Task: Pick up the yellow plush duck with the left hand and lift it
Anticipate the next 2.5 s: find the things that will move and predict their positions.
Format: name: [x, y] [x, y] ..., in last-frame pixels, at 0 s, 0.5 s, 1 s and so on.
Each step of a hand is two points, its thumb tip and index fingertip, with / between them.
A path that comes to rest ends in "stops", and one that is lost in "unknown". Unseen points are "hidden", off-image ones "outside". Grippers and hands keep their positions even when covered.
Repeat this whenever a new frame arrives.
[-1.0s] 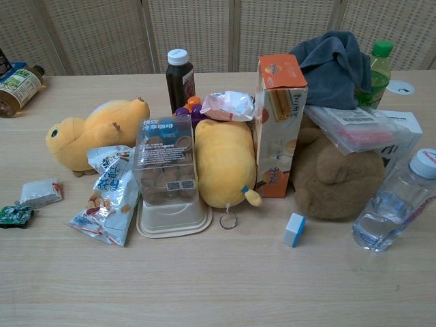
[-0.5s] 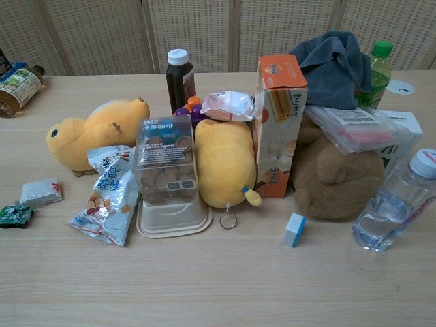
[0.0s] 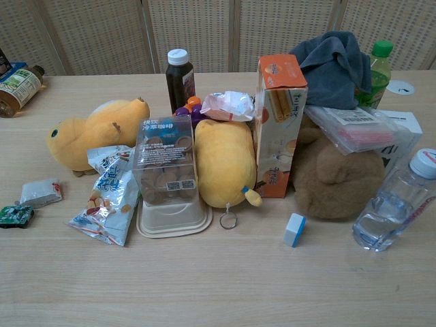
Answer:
yellow plush duck: [97, 135] [97, 135] [100, 131] [90, 116] [90, 57] hidden
left robot hand: outside [58, 163]/[90, 97] [91, 169]/[112, 99] [83, 140]/[97, 86] [84, 84]/[89, 18] outside

